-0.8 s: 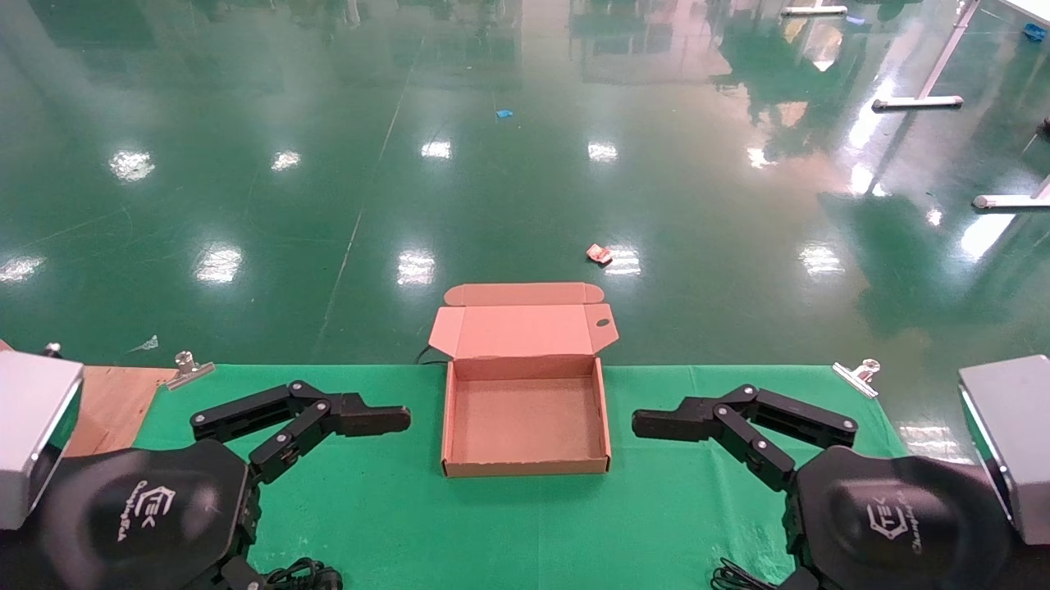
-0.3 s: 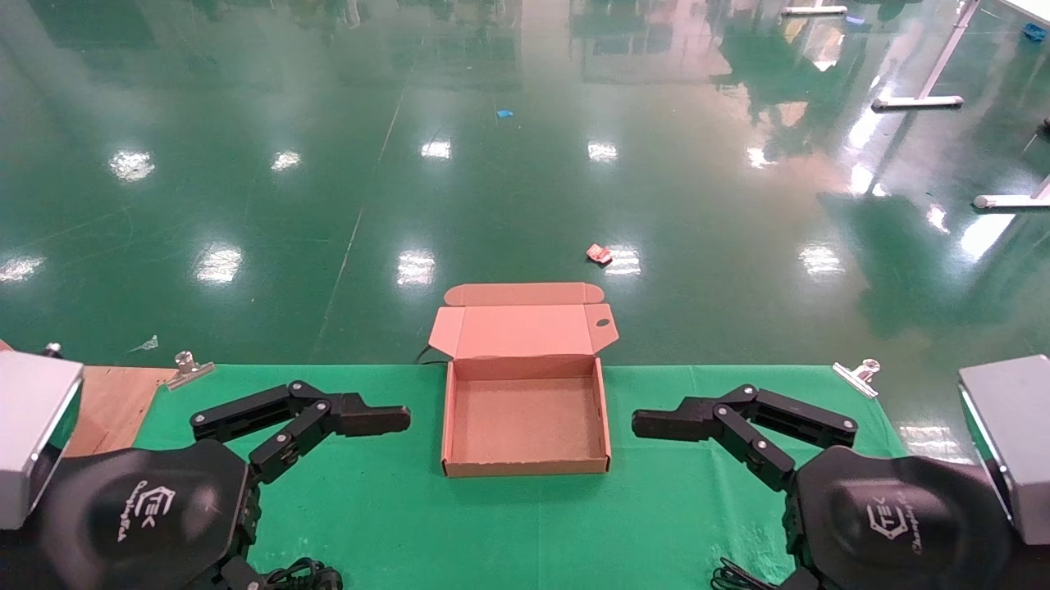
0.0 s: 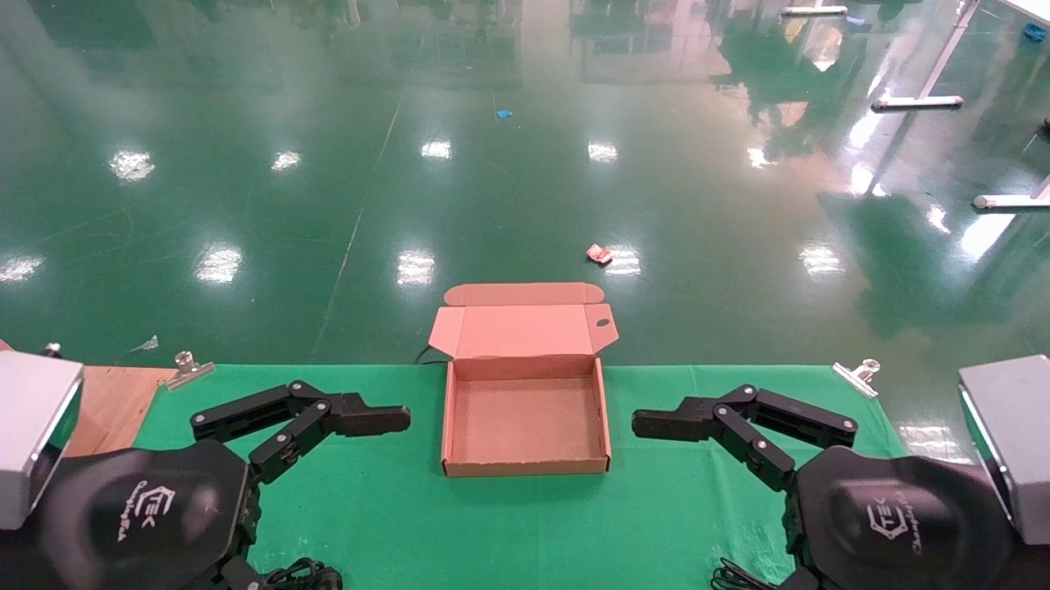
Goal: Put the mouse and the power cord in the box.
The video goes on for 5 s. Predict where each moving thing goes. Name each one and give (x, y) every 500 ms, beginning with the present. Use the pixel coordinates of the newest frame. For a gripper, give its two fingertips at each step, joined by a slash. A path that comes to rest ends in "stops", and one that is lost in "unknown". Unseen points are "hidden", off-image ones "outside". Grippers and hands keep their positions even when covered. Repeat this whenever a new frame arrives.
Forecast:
black bundled power cord: (292, 580) (292, 580) (292, 580) (292, 580) (292, 580) (292, 580) (290, 584) (287, 576) (329, 444) (388, 339) (456, 312)
black wired mouse: (748, 585) (748, 585) (748, 585) (748, 585) (748, 585) (748, 585) (752, 588) (820, 583) (739, 464) (659, 383) (674, 398)
robot's left gripper: (389, 586)/(392, 436) outside/(403, 495) outside/(333, 567) outside/(277, 560) outside/(246, 557) outside/(245, 570) outside outside/(241, 581) (268, 466)/(271, 454) (355, 317)/(357, 306) (425, 287)/(427, 277)
robot's right gripper: outside/(644, 467) outside/(641, 555) outside/(733, 582) outside/(752, 562) outside/(751, 574) outside/(755, 574) outside (751, 584)/(747, 573) (722, 460)/(720, 452) (657, 326)/(655, 318) (638, 317)/(636, 310)

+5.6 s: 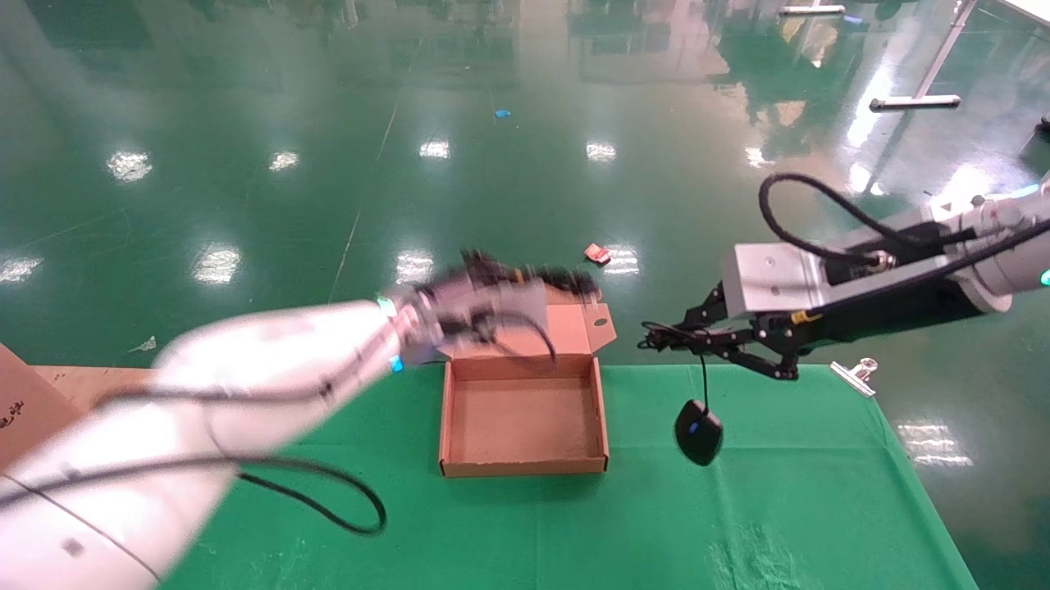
black bundled power cord: (538, 280) (541, 370) (536, 402) (532, 413) stops
black wired mouse: (692, 416) (718, 441) (698, 429) (655, 419) (593, 426) (532, 433) (504, 435) (500, 434) stops
robot's left gripper: (498, 315)/(498, 307) (512, 386)/(513, 378) (517, 393)/(518, 381) (493, 375)/(488, 346) (388, 377)/(372, 322) (352, 387)/(332, 322) (352, 387)/(332, 322) (373, 399)/(352, 332) (405, 423)/(383, 349) (421, 458)/(401, 369) (410, 526)/(402, 405)
robot's right gripper: (684, 358)/(683, 350) (704, 392)/(703, 385) (689, 390)/(688, 383) (621, 339)/(620, 332) (518, 352)/(517, 345) (516, 393)/(515, 388) (527, 405)/(525, 394) (518, 445)/(518, 411) (508, 489)/(521, 427) (526, 507)/(548, 426) (589, 554)/(603, 438)

